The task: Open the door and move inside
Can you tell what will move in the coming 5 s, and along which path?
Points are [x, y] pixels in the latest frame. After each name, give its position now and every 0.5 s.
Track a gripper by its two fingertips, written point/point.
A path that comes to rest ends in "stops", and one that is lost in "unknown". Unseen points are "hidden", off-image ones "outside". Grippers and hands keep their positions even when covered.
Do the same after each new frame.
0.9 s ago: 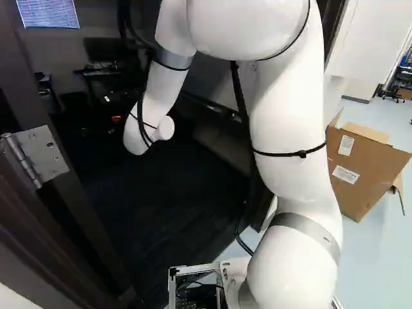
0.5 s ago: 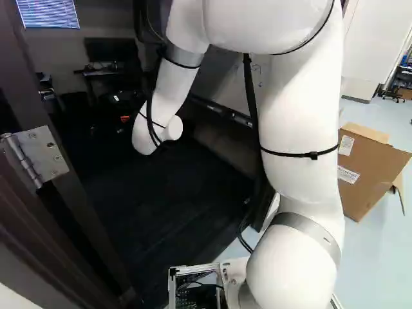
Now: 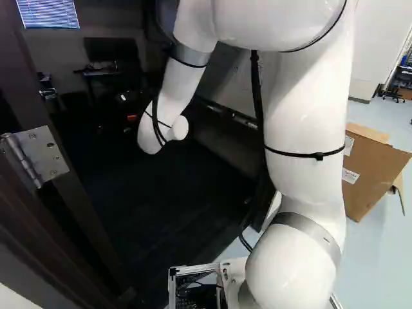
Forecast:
robot's right gripper: [100, 127]/[128, 118] [121, 124]/[147, 116] [151, 123]/[177, 117] [183, 128]/[208, 124] [202, 135]/[229, 132] [212, 139]/[239, 138] stops

